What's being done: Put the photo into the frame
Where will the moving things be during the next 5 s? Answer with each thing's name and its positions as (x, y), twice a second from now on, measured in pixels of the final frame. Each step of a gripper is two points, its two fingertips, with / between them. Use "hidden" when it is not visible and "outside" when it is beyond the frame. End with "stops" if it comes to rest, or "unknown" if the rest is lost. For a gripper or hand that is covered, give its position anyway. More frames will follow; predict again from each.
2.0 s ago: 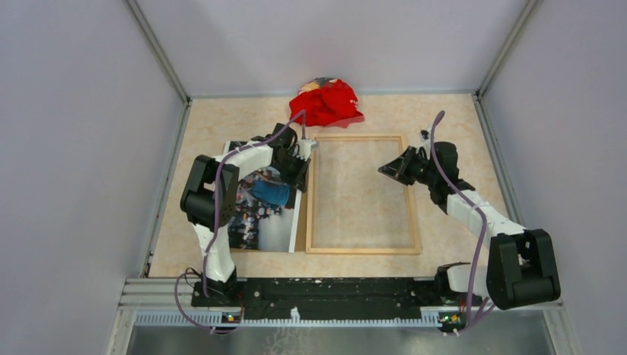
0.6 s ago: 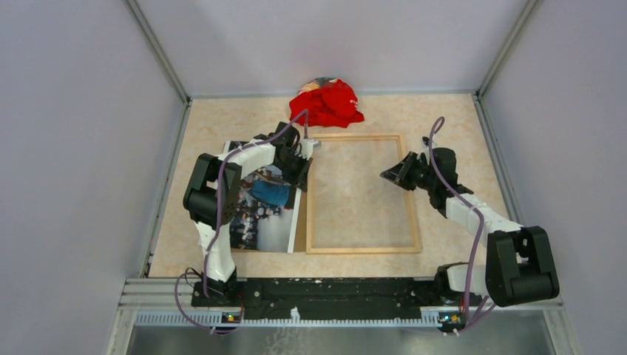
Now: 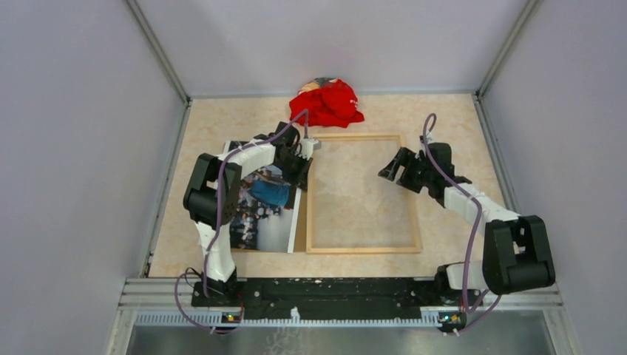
robot's right gripper: (380, 174)/(396, 182) (384, 174)/(402, 182) (386, 175)/(406, 184) (387, 177)/(410, 186) (389, 175)/(412, 185) (387, 175)/(410, 185) (383, 174)/(404, 184) (387, 167)/(408, 178) (388, 170)/(411, 180) (386, 169)/(407, 179) (374, 174)/(393, 184)

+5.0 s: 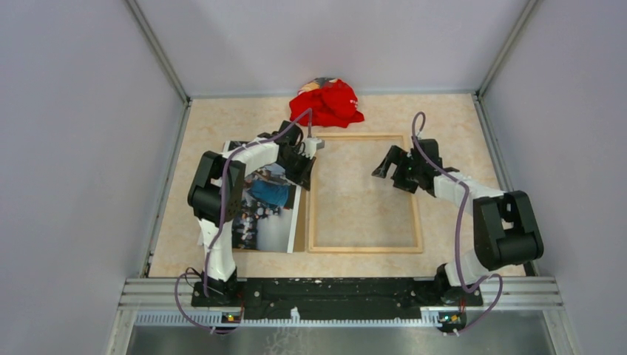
wooden picture frame: (363, 192) (364, 192) (364, 192) (364, 192) (364, 191) (365, 191) (366, 191) (366, 191) (366, 191) (363, 192) (349, 174)
clear plastic sheet: (363, 192) (364, 192) (364, 192) (364, 192) (364, 191) (365, 191) (366, 191) (366, 191) (366, 191) (363, 192) (349, 174)
robot's right gripper: (374, 174)/(393, 184) (386, 170)/(407, 179) (385, 178)/(406, 185) (382, 190)/(405, 196) (388, 217)/(412, 222) (391, 227)/(415, 234) (388, 229)/(413, 236) (404, 188)/(430, 202) (404, 190)/(427, 205) (396, 180)/(412, 198) (397, 149)/(400, 163)

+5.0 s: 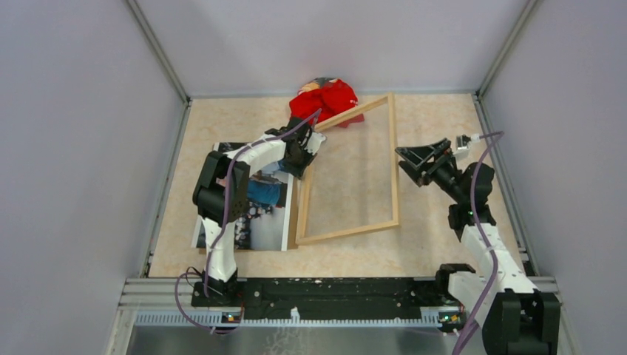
wooden picture frame: (348, 173) (351, 174) (350, 173) (349, 172) (347, 171) (349, 172) (358, 181) (363, 189) (359, 195) stops
clear plastic sheet: (348, 173) (351, 174) (349, 173) (347, 171) (344, 170) (347, 170) (358, 173) (365, 167) (364, 159) (364, 155) (364, 154)
robot's left gripper: (302, 179)/(302, 179) (314, 184)/(314, 184) (302, 163)/(311, 170) (318, 123)/(332, 143) (340, 159)/(351, 182) (332, 160)/(339, 173) (328, 165)/(328, 165) (322, 137)/(322, 137) (302, 104)/(302, 104) (300, 108)/(300, 108) (297, 108)/(297, 108)
robot's right gripper: (396, 149)/(398, 162) (355, 158)/(355, 173) (355, 149)/(356, 163) (353, 144)/(354, 159) (347, 137)/(350, 151) (348, 141)/(352, 155) (371, 164)/(381, 177) (382, 189)/(394, 197) (391, 202)/(402, 206) (399, 195)/(411, 197) (404, 190)/(412, 191)

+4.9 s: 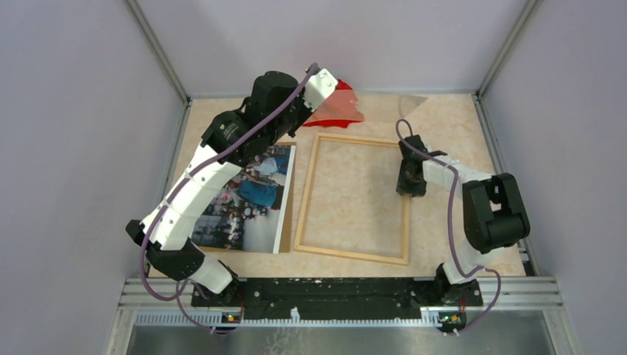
clear plastic sheet: (364, 155) (360, 150) (358, 162) (357, 171) (357, 178) (357, 183) (357, 183) (358, 175) (369, 153) (370, 150) (365, 156)
robot's left gripper: (297, 108)/(297, 108) (296, 109)/(296, 109) (289, 118)/(289, 118) (309, 142)/(309, 142) (319, 173)/(319, 173) (322, 176)/(322, 176) (325, 182)/(326, 185) (311, 151)/(328, 175) (276, 134)/(296, 149) (278, 149)/(295, 159) (292, 169)/(299, 171)
robot's right gripper: (404, 193)/(413, 195) (401, 174)/(407, 174) (389, 153)/(410, 161) (364, 148)/(375, 164) (362, 142)/(369, 160) (363, 157)/(369, 168) (369, 166)/(369, 166) (380, 166)/(380, 166) (377, 137)/(377, 137) (381, 128)/(381, 128) (377, 132)/(377, 132)

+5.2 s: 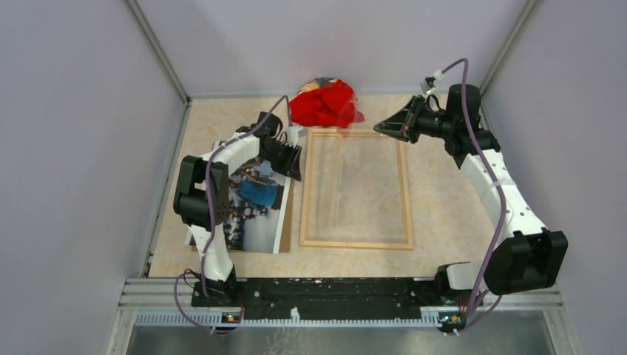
clear plastic sheet: (362, 161) (358, 165) (359, 159) (358, 158) (357, 158) (359, 172) (356, 180) (356, 186) stops
robot's right gripper: (375, 127)/(375, 127) (374, 134)/(374, 134) (375, 131)/(375, 131) (376, 133)/(376, 133) (377, 130)/(377, 130) (373, 141)/(373, 141) (380, 149)/(380, 149) (381, 161)/(385, 165) (379, 183)/(384, 188) (378, 180)/(383, 184) (378, 179)/(380, 181)

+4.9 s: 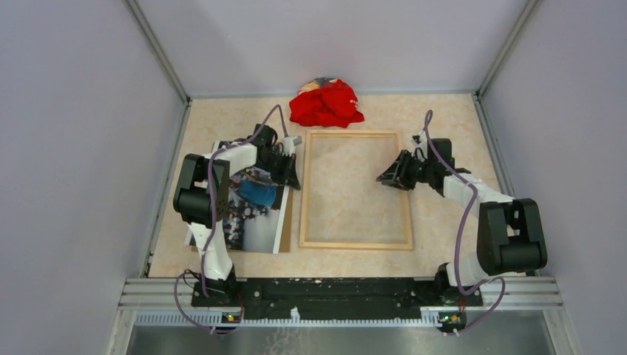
clear plastic sheet: (356, 187) (354, 185) (353, 179) (352, 176) (351, 175) (350, 175) (349, 177) (350, 178) (352, 181) (353, 185) (353, 187)
robot's right gripper: (377, 179)/(381, 182) (379, 169)/(379, 169) (374, 159)/(374, 159) (371, 152)/(371, 152) (365, 151)/(365, 151) (364, 155)/(364, 155) (362, 160)/(362, 160) (365, 162)/(365, 162) (373, 166)/(373, 166) (378, 169)/(378, 169) (382, 172)/(382, 172)

